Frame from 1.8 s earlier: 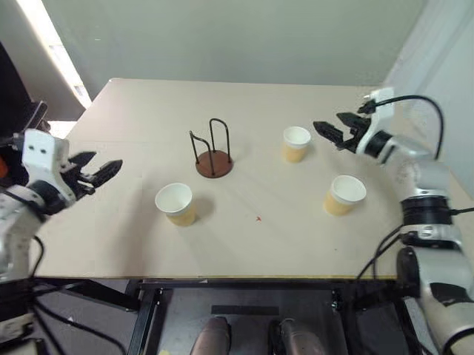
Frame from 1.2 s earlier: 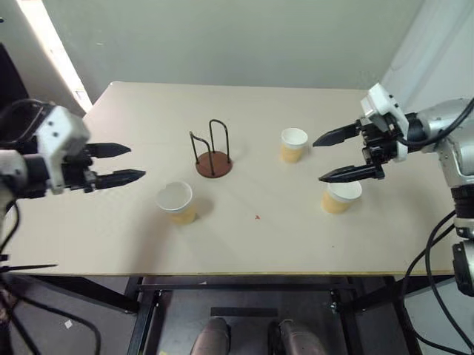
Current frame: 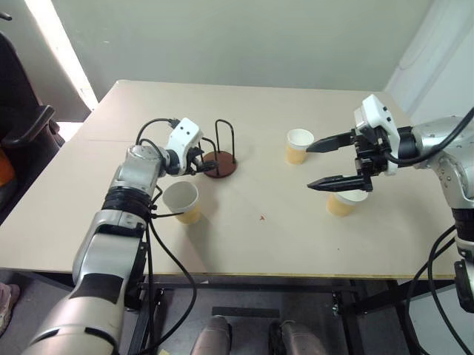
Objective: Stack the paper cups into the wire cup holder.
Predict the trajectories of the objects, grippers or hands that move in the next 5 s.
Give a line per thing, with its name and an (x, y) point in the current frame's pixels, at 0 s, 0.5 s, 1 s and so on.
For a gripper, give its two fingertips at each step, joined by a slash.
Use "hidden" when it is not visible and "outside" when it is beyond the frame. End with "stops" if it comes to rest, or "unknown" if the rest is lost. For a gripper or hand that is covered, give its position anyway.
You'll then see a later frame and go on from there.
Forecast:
wire cup holder with wooden base: (214, 154) (219, 155) (227, 156) (243, 179) (259, 202) (262, 207) (261, 209) (260, 209) (255, 210) stops
yellow and white paper cup: (344, 196) (344, 196) (344, 196) (344, 196) (344, 196) (344, 196) (344, 196) (343, 195) (338, 189) (306, 173) (273, 164)
left gripper: (204, 152)/(219, 163) (216, 143)/(227, 154) (228, 152)/(230, 154) (244, 175)/(246, 178) (259, 199)/(261, 203) (257, 203)/(261, 218) (245, 200)/(253, 230) (218, 184)/(228, 214) (208, 173)/(219, 205) (202, 170)/(214, 202) (200, 173)/(213, 204)
right gripper: (305, 151)/(307, 186) (305, 151)/(307, 186) (307, 146)/(305, 180) (311, 163)/(313, 198) (316, 180)/(321, 216) (325, 184)/(329, 219) (338, 185)/(340, 218) (345, 189)/(344, 217) (343, 188)/(337, 203) (316, 174)/(308, 186) (287, 165)/(279, 180)

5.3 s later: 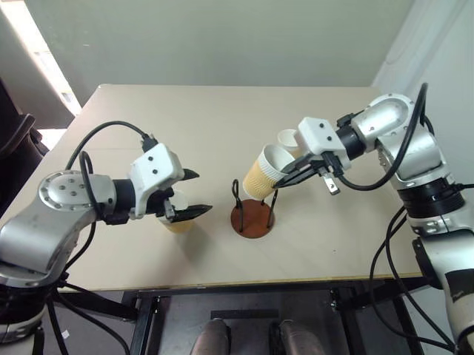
yellow and white paper cup: (267, 172) (256, 203) stops
yellow and white paper cup: (291, 146) (291, 146) (291, 146) (291, 146) (287, 147) (281, 150) (271, 160) (262, 169) (259, 176) (251, 191) (253, 198)
left gripper: (200, 176)/(213, 207) (200, 175)/(213, 206) (197, 135)/(218, 160) (199, 141)/(220, 164) (191, 141)/(214, 165) (188, 142)/(210, 168) (186, 156)/(205, 184) (185, 167)/(202, 198) (185, 170)/(202, 200) (184, 170)/(199, 200) (172, 166)/(182, 197)
right gripper: (281, 172)/(273, 186) (259, 171)/(273, 204) (291, 124)/(283, 151) (288, 141)/(280, 163) (286, 147)/(280, 161) (284, 153)/(280, 160) (279, 162)/(274, 173) (276, 170)/(270, 184) (273, 176)/(271, 191) (253, 173)/(266, 194) (234, 126)/(244, 171)

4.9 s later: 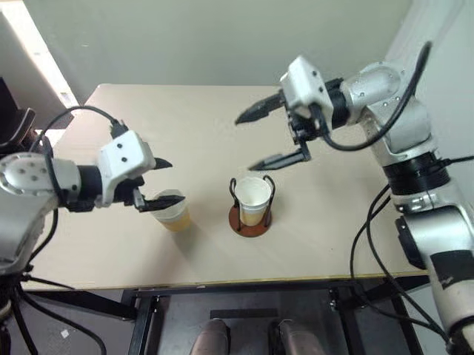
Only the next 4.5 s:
yellow and white paper cup: (253, 204) (253, 204) (253, 204) (255, 204) (258, 203) (263, 203) (265, 203) (263, 203) stops
yellow and white paper cup: (253, 198) (253, 198) (253, 198) (254, 198) (258, 197) (263, 198) (265, 198) (263, 198) stops
yellow and white paper cup: (174, 212) (170, 212) (170, 209) (189, 191) (233, 151) (250, 174) (261, 180) (262, 188) (261, 194) (261, 194)
left gripper: (173, 166)/(185, 197) (170, 166)/(170, 195) (177, 179)/(176, 198) (195, 168)/(197, 176) (237, 123)/(241, 132) (261, 152)/(261, 160) (273, 158)/(274, 167) (268, 149)/(260, 167) (218, 158)/(216, 178) (155, 191)/(161, 209)
right gripper: (235, 123)/(248, 169) (230, 141)/(225, 180) (234, 142)/(229, 183) (260, 132)/(253, 174) (314, 114)/(307, 155) (314, 124)/(304, 163) (316, 123)/(305, 163) (316, 127)/(306, 167) (332, 149)/(325, 183) (358, 169)/(352, 195)

